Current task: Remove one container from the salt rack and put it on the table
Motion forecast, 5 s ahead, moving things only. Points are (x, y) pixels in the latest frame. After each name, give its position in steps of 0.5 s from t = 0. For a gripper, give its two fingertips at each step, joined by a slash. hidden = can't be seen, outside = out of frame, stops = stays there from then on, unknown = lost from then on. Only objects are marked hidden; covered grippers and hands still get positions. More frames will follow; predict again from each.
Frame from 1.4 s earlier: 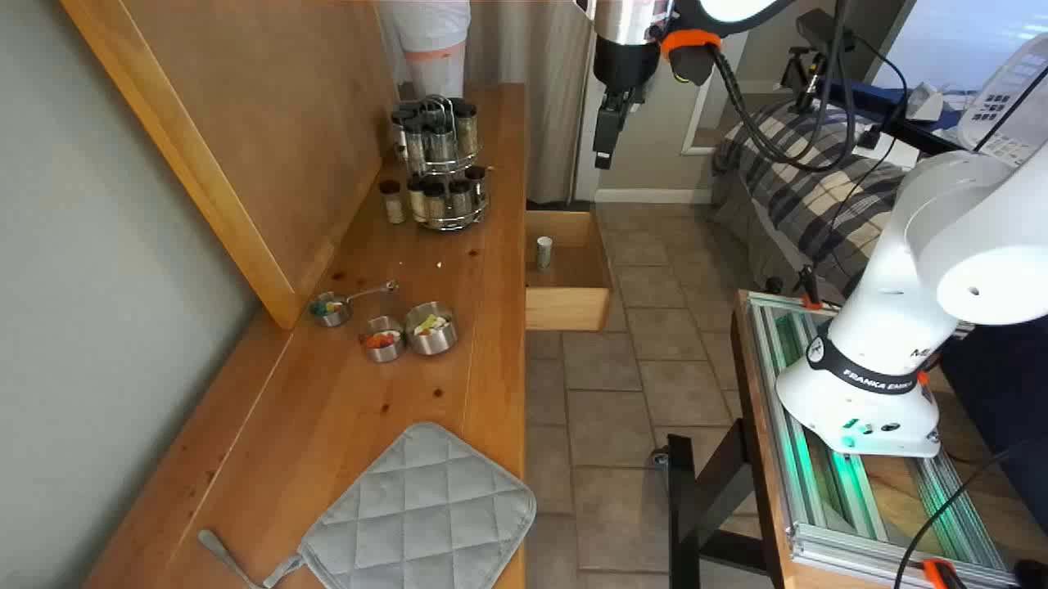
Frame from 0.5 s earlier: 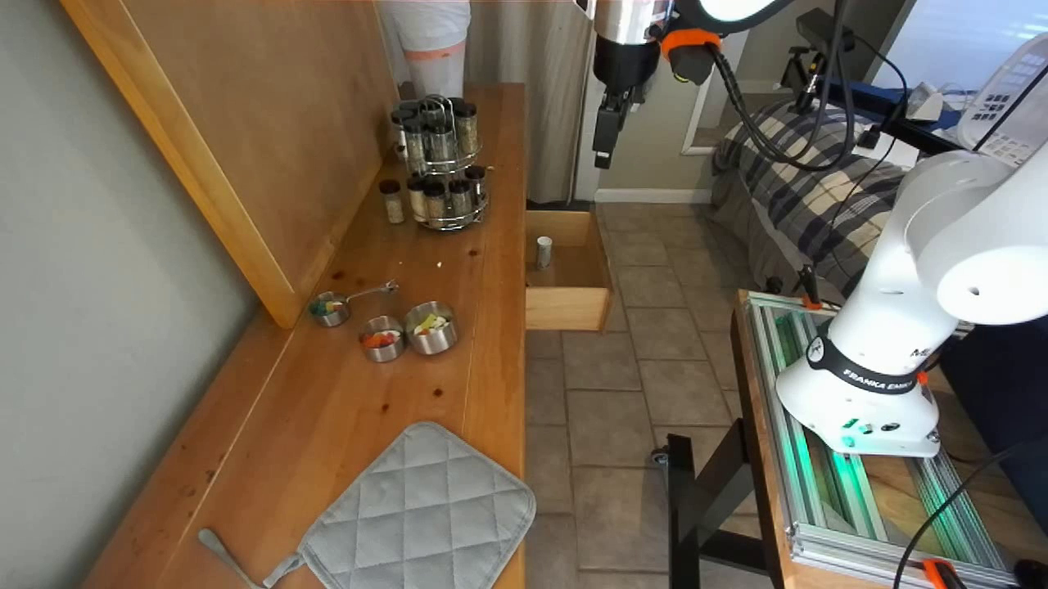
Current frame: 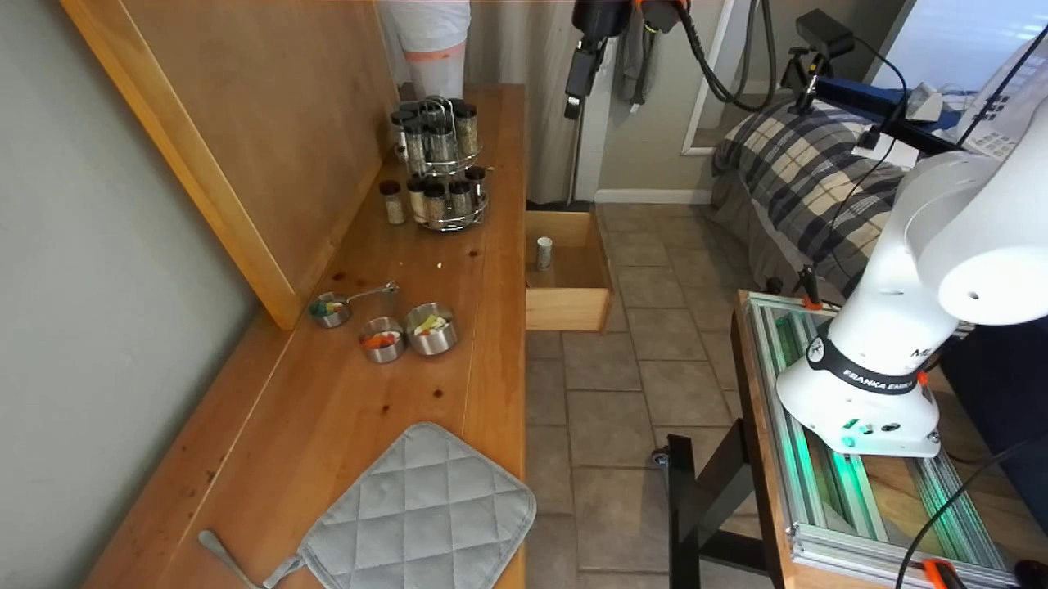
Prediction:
gripper: (583, 92)/(571, 115) (529, 85)/(513, 102) (519, 94)/(502, 109) (516, 98)/(499, 114) (512, 110)/(493, 125) (500, 106)/(480, 120) (491, 105)/(471, 118) (486, 109)/(468, 121) (477, 118)/(461, 129) (473, 121)/(458, 130) (469, 123)/(456, 131)

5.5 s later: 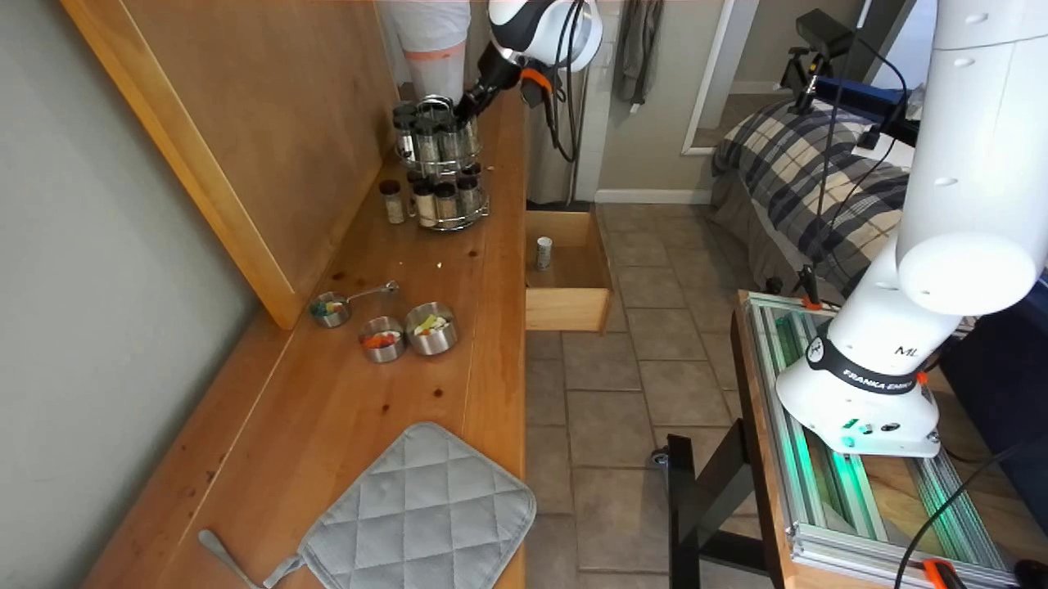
spice jar with black lid: (467, 126) (467, 115) (468, 105) (485, 75) (496, 88) (494, 154) (492, 185) (490, 200) (480, 222) (459, 249) (443, 263)
gripper: (468, 122)/(458, 130) (467, 108)/(457, 115) (468, 99)/(458, 105) (486, 69)/(475, 74) (495, 81)/(490, 89) (485, 143)/(492, 156) (479, 195)/(490, 209) (479, 193)/(490, 207) (473, 214)/(483, 228) (453, 244)/(460, 258) (429, 262)/(433, 275)

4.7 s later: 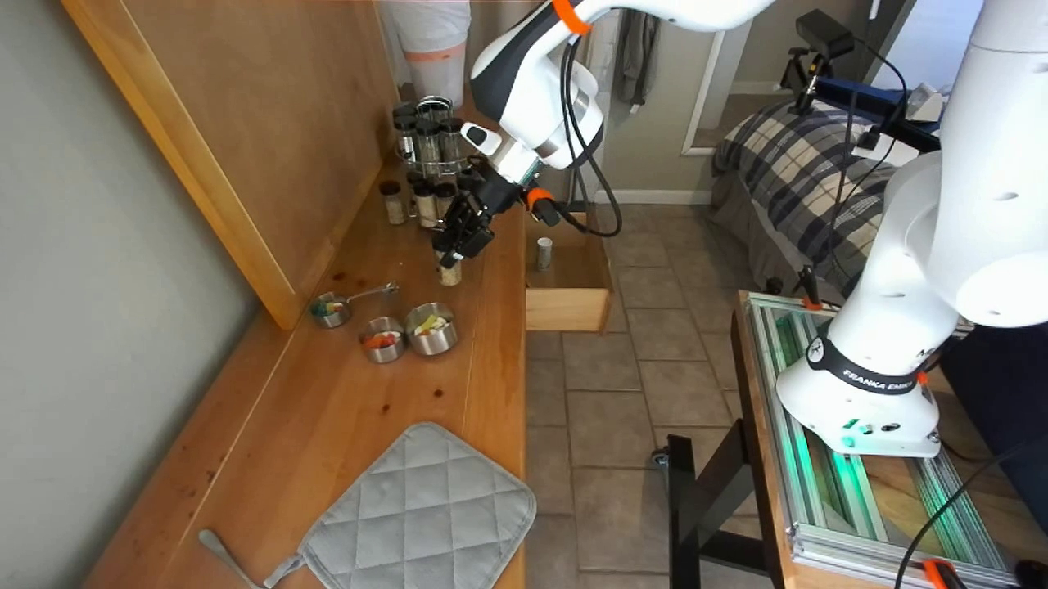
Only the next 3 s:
spice jar with black lid: (447, 260) (439, 266) (432, 272) stops
gripper: (440, 252)/(446, 266) (424, 267)/(427, 280) (416, 262)/(424, 285) (432, 221)/(438, 253) (498, 227)/(506, 256) (533, 156)/(530, 183) (575, 113)/(571, 135)

